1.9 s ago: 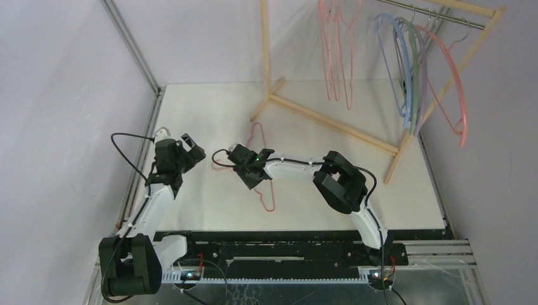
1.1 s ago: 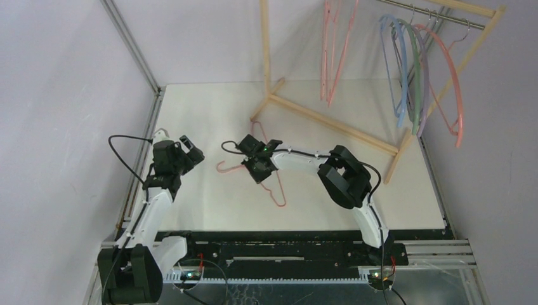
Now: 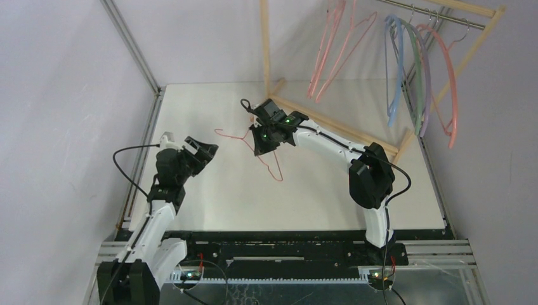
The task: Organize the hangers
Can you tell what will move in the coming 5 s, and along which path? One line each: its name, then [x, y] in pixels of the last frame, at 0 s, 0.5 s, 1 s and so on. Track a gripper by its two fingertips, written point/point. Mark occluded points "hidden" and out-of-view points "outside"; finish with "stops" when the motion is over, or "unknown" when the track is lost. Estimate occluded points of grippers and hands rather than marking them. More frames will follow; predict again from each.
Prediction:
pink wire hanger: [256, 147] [256, 148] [256, 149] [255, 148] [255, 147] [255, 127] [254, 122] [254, 118] [257, 116] [274, 120] [276, 123]
robot's left gripper: [205, 158]/[217, 146] [221, 137]/[232, 125] [225, 138]/[233, 129] [237, 130]/[237, 130] [234, 127]/[234, 127] [233, 105]/[233, 105] [230, 110]/[230, 110] [228, 104]/[228, 104] stops
robot's right gripper: [256, 154]/[256, 154] [255, 156]/[255, 156] [255, 156]/[255, 156] [261, 157]/[261, 157] [259, 152]/[280, 140] [258, 160]/[277, 147] [263, 159]/[278, 151] [270, 162]/[279, 157] [276, 162]/[284, 158] [274, 160]/[283, 155] [268, 160]/[276, 156]

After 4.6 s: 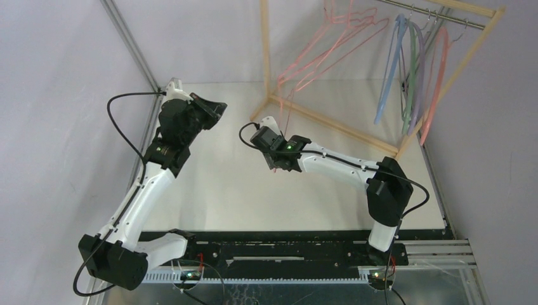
pink wire hanger: [282, 122] [274, 123] [269, 99] [281, 68] [304, 43] [308, 35] [315, 35] [318, 36] [319, 41] [319, 47] [318, 50]
robot's left gripper: [225, 104]/[225, 104] [227, 109]/[227, 109] [232, 118]/[232, 118] [234, 119]/[234, 119] [235, 120]/[235, 120] [237, 123]/[237, 123] [237, 124]/[237, 124] [234, 125]/[238, 122] [218, 129]/[236, 118] [203, 137]/[224, 127] [197, 144]/[219, 136]
robot's right gripper: [274, 160]/[282, 155] [267, 161]/[275, 156] [264, 155]/[271, 150] [267, 105]/[276, 102] [282, 79]/[291, 77] [286, 73]/[295, 70] [294, 68]/[303, 66] [286, 75]/[302, 71] [279, 83]/[305, 76] [277, 107]/[306, 96] [306, 156]/[332, 150]

